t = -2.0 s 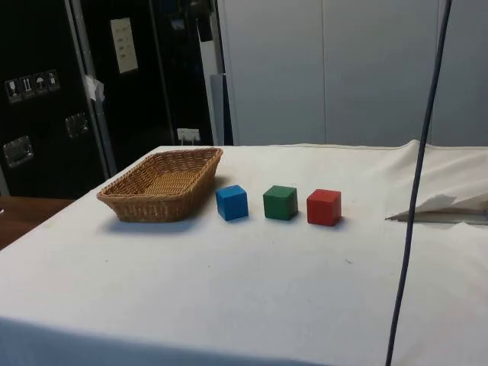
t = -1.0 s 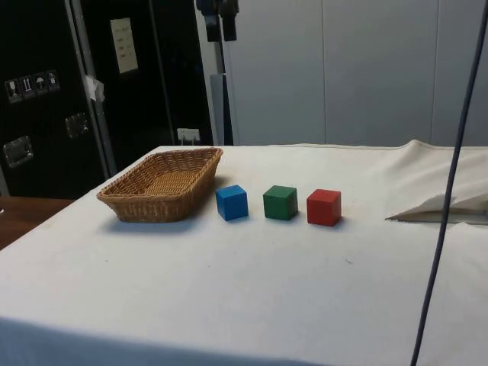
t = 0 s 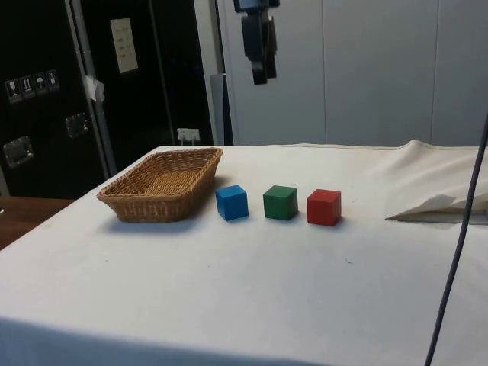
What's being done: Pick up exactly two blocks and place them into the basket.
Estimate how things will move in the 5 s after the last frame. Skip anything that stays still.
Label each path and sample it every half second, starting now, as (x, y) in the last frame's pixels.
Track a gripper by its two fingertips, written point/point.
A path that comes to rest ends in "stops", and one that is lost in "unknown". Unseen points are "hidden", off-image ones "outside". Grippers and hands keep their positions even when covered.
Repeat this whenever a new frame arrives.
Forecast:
green block: (281, 203) (281, 203) (281, 203) (281, 203) (281, 203) (281, 203) (281, 203) (281, 202) (283, 201) (278, 195) (262, 171)
robot gripper: (261, 82)/(271, 76) (263, 112)/(276, 102) (266, 141)/(282, 128) (271, 161)/(288, 146) (271, 182)/(288, 165) (271, 194)/(288, 176) (271, 200)/(288, 181) (272, 203)/(287, 186) (275, 203)/(286, 190) (269, 197)/(281, 185) (255, 172)/(266, 160)

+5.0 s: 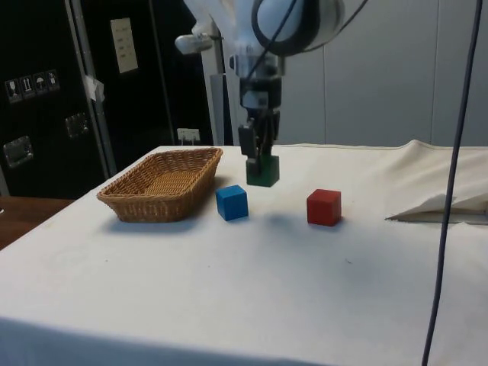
green block: (262, 171) (234, 151) (208, 141) (185, 147) (174, 167) (168, 180) (169, 182) stops
robot gripper: (255, 172)/(266, 160) (226, 152)/(238, 141) (199, 142)/(212, 131) (176, 148)/(190, 137) (165, 167)/(178, 155) (157, 179)/(171, 165) (153, 177)/(172, 161) (154, 173)/(175, 157) (167, 163)/(187, 148) (180, 153)/(200, 139) (204, 157)/(222, 143)

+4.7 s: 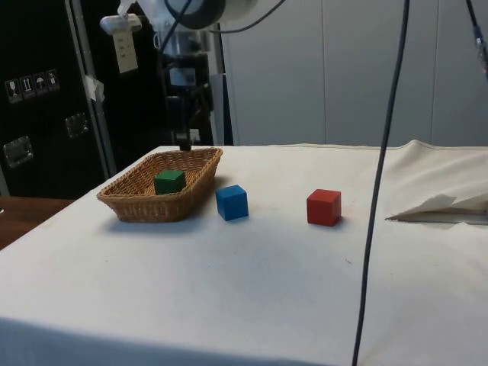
red block: (324, 207) (324, 207) (324, 207) (324, 207) (324, 207) (324, 207) (324, 207) (324, 207) (324, 207) (314, 198) (287, 178)
robot gripper: (185, 149)/(205, 136) (217, 162)/(234, 147) (240, 175)/(256, 158) (258, 187)/(273, 169) (276, 199)/(290, 180) (289, 200)/(304, 182) (301, 199)/(317, 182) (313, 204)/(328, 186) (318, 212)/(331, 194) (309, 205)/(319, 189) (281, 184)/(292, 170)

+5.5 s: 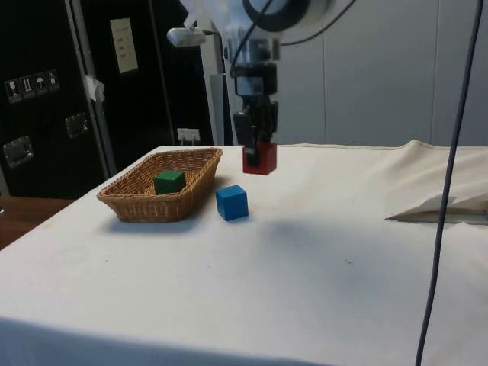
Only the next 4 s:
red block: (259, 158) (235, 151) (213, 146) (196, 146) (189, 148) (191, 151) (190, 160) (189, 165) (188, 165)
robot gripper: (253, 164)/(265, 150) (228, 156)/(241, 144) (205, 151)/(219, 140) (187, 152)/(201, 140) (180, 153)/(194, 143) (184, 156)/(197, 146) (182, 165)/(195, 154) (179, 168)/(195, 155) (172, 161)/(189, 147)

